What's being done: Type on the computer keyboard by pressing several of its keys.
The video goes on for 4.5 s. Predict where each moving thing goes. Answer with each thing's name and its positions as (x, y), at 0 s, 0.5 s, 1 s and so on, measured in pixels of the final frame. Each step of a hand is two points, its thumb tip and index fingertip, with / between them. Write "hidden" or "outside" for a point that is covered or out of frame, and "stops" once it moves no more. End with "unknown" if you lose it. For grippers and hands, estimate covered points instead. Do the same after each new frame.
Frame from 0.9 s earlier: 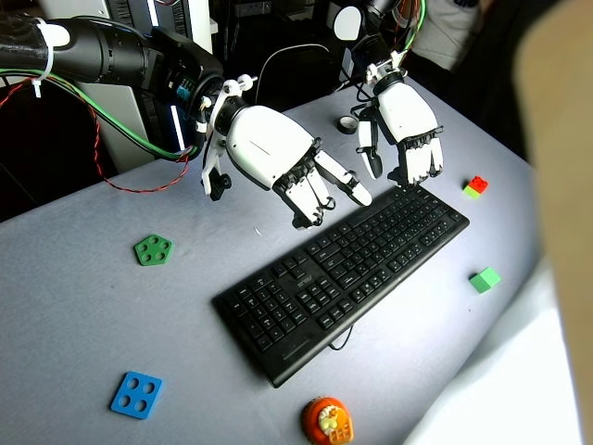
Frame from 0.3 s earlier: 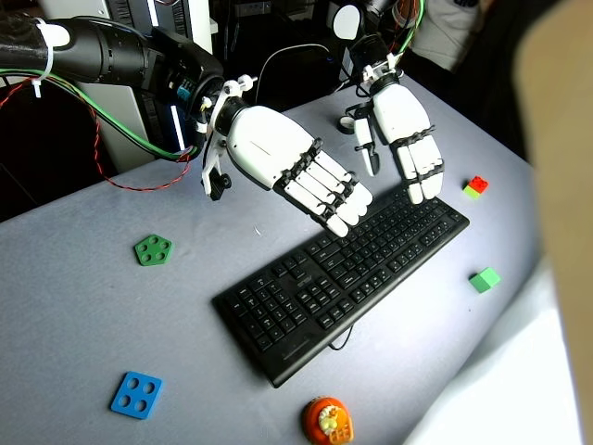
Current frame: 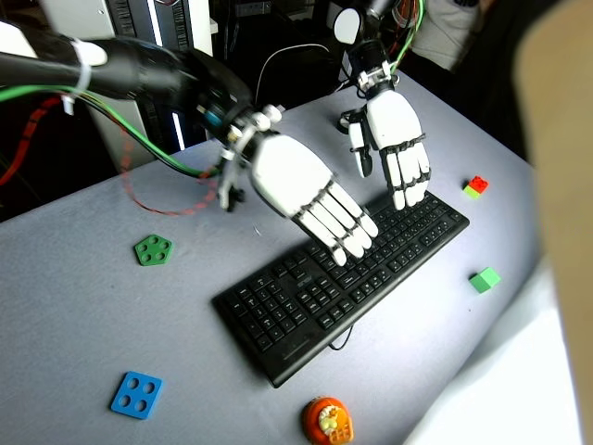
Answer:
left white robot hand: (334, 213)/(374, 233) (352, 218)/(387, 243) (359, 219)/(384, 244) (359, 218)/(388, 245) (354, 214)/(386, 242) (344, 206)/(382, 235) (336, 202)/(378, 232) (332, 203)/(373, 232) (327, 198)/(368, 227) (318, 200)/(342, 221)
right white robot hand: (365, 175)/(399, 208) (359, 183)/(389, 218) (357, 187)/(386, 223) (360, 188)/(387, 223) (364, 189)/(388, 223) (366, 192)/(399, 228) (366, 198)/(405, 237) (365, 206)/(404, 247) (373, 206)/(411, 238) (381, 197)/(406, 219)

